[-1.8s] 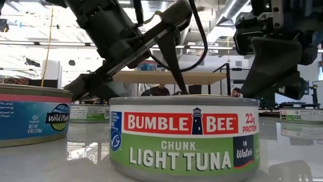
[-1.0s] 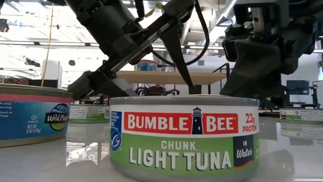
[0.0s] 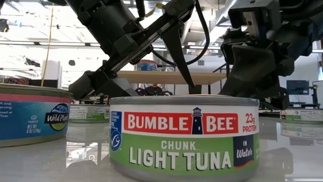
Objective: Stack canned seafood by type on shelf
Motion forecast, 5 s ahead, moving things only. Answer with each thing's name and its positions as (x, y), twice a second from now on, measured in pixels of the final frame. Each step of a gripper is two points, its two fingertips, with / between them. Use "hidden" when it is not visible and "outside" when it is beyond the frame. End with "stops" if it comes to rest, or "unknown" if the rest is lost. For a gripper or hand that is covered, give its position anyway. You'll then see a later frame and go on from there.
blue and pink seafood can: (201, 112) (201, 112) (201, 112) (202, 112) (206, 112) (215, 112) (219, 105) (219, 99) (220, 95) (228, 95) (227, 66)
robot's left gripper: (157, 116)/(193, 88) (158, 115)/(194, 87) (167, 112)/(200, 85) (162, 117)/(197, 90) (164, 117)/(201, 87) (167, 129)/(204, 97) (186, 134)/(222, 97) (192, 129)/(226, 90) (192, 127)/(222, 94) (198, 120)/(218, 97) (205, 94)/(222, 72)
robot's right gripper: (222, 101)/(226, 109) (222, 102)/(226, 110) (219, 103)/(223, 110) (219, 104)/(222, 109) (220, 105)/(222, 109) (223, 108)/(225, 111) (225, 110)/(227, 112) (227, 112)/(228, 113) (229, 107)/(229, 108) (234, 101)/(235, 102) (273, 91)/(275, 94)

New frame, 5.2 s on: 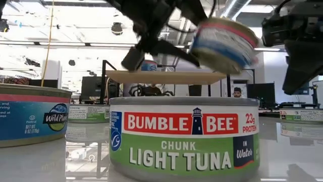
blue and pink seafood can: (224, 46) (180, 22) (157, 36) (153, 52) (151, 52) (149, 52) (147, 53) stops
robot's left gripper: (202, 58)/(216, 37) (164, 19)/(171, 7) (148, 43)/(154, 35) (146, 55)/(153, 47) (146, 52)/(152, 44) (141, 57)/(147, 49) (140, 57)/(148, 49) (139, 59)/(149, 49) (136, 61)/(147, 51) (136, 55)/(146, 45) (114, 41)/(124, 30)
robot's right gripper: (287, 91)/(287, 94) (282, 88)/(283, 91) (257, 89)/(260, 92) (243, 89)/(247, 91) (240, 89)/(244, 91) (240, 89)/(244, 91) (240, 89)/(244, 91) (240, 89)/(244, 91) (240, 89)/(243, 91) (239, 89)/(243, 91) (243, 88)/(247, 91)

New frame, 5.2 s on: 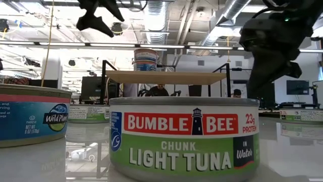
green Bumble Bee tuna can: (184, 139) (184, 139) (184, 139) (184, 139) (184, 139) (209, 131) (233, 124) (248, 119) stops
robot's left gripper: (115, 35)/(124, 22) (106, 35)/(106, 9) (119, 32)/outside (143, 25)/outside (141, 34)/outside (122, 22)/outside (114, 15)/outside (122, 20)/outside (154, 38)/(165, 9) (191, 70)/(213, 46) (192, 79)/(215, 58)
robot's right gripper: (251, 89)/(254, 91) (273, 88)/(274, 91) (255, 69)/(255, 73) (244, 67)/(244, 70) (193, 58)/(193, 59) (187, 114)/(187, 115) (227, 103)/(227, 103) (274, 50)/(274, 50) (272, 56)/(272, 57) (265, 74)/(265, 77) (261, 83)/(262, 87)

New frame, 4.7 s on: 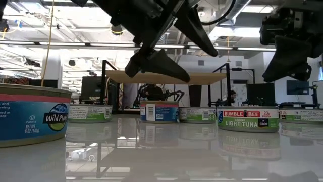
green Bumble Bee tuna can: (248, 119) (248, 119) (248, 119) (238, 120) (225, 120) (223, 120) (223, 120) (219, 120) (217, 120) (226, 120) (228, 119)
robot's left gripper: (192, 77)/(216, 54) (192, 80)/(215, 58) (197, 77)/(220, 51) (196, 102)/(223, 75) (185, 113)/(213, 88) (184, 123)/(212, 99) (189, 123)/(217, 98) (190, 123)/(217, 98) (189, 125)/(217, 100) (193, 128)/(223, 97) (193, 130)/(225, 96)
robot's right gripper: (265, 80)/(265, 82) (261, 84)/(262, 92) (262, 98)/(266, 109) (257, 104)/(260, 114) (242, 102)/(245, 113) (241, 106)/(244, 117) (237, 105)/(240, 113) (234, 109)/(237, 116) (231, 115)/(233, 121) (233, 117)/(234, 120) (233, 118)/(235, 121)

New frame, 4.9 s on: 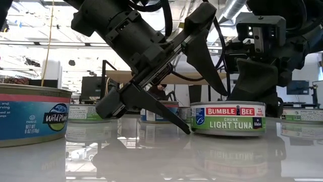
green Bumble Bee tuna can: (228, 119) (228, 118) (232, 115) (231, 115) (233, 112) (235, 111) (237, 109) (238, 106) (240, 102) (239, 68) (239, 39)
robot's left gripper: (193, 130)/(225, 96) (193, 130)/(225, 96) (201, 124)/(232, 88) (196, 132)/(228, 97) (212, 131)/(239, 94) (212, 126)/(236, 91) (213, 123)/(228, 103) (214, 120)/(227, 104) (220, 103)/(231, 88) (216, 61)/(224, 47) (224, 43)/(230, 29)
robot's right gripper: (233, 117)/(234, 121) (236, 121)/(237, 124) (238, 123)/(239, 126) (238, 123)/(239, 126) (241, 126)/(242, 129) (243, 126)/(245, 129) (244, 112)/(245, 115) (262, 94)/(262, 98) (275, 85)/(278, 90) (285, 90)/(288, 99) (257, 47)/(257, 63)

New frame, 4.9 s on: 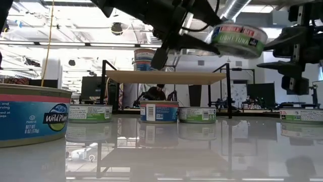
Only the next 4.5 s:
green Bumble Bee tuna can: (239, 40) (241, 33) (242, 29) (243, 30) (243, 28) (243, 25) (242, 24) (241, 26) (239, 31) (227, 41)
robot's left gripper: (221, 47)/(229, 33) (228, 35)/(233, 21) (227, 39)/(232, 25) (228, 37)/(233, 23) (228, 37)/(233, 22) (229, 33)/(233, 18) (228, 34)/(233, 19) (227, 35)/(232, 20) (225, 42)/(234, 15) (175, 24)/(184, 2)
robot's right gripper: (258, 51)/(258, 67) (254, 31)/(253, 47) (249, 28)/(248, 45) (252, 29)/(252, 47) (250, 28)/(250, 50) (251, 24)/(250, 52) (247, 18)/(245, 44) (246, 24)/(245, 42) (245, 27)/(244, 44) (232, 34)/(234, 48)

